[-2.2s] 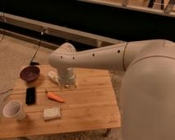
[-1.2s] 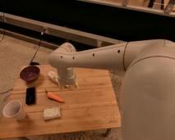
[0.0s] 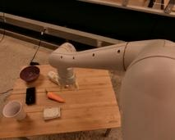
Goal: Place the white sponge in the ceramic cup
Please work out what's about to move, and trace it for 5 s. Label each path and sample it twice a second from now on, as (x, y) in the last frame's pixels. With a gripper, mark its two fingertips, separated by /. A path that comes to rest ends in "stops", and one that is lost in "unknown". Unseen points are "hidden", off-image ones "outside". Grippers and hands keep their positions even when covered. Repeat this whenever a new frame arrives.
robot's right gripper: (60, 92)/(77, 90) (60, 92)/(77, 90) (50, 95)/(66, 87) (38, 104)/(53, 91) (37, 106)/(51, 91) (39, 115)/(45, 96) (40, 119)/(43, 100) (46, 116)/(48, 100) (48, 119)/(48, 103) (49, 123)/(48, 107) (47, 127)/(45, 111)

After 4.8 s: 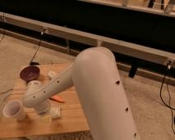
white sponge: (52, 113) (52, 113) (52, 113) (52, 113) (52, 113) (52, 112) (46, 109) (32, 103) (21, 100) (14, 102) (12, 104)
robot's right gripper: (48, 126)/(46, 110) (47, 125)/(44, 110) (46, 123)/(44, 107) (46, 124)/(44, 108) (45, 120)/(44, 109) (45, 116)/(45, 115) (42, 114)/(42, 113) (25, 108)/(25, 106) (8, 103)/(8, 101) outside outside/(0, 106)

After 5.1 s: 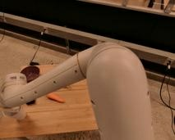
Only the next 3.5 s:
white sponge: (11, 105) (9, 108) (9, 108) (10, 109) (11, 109) (13, 109) stops
robot's right gripper: outside outside outside outside outside outside (2, 115)/(6, 91) (12, 102)/(20, 79)

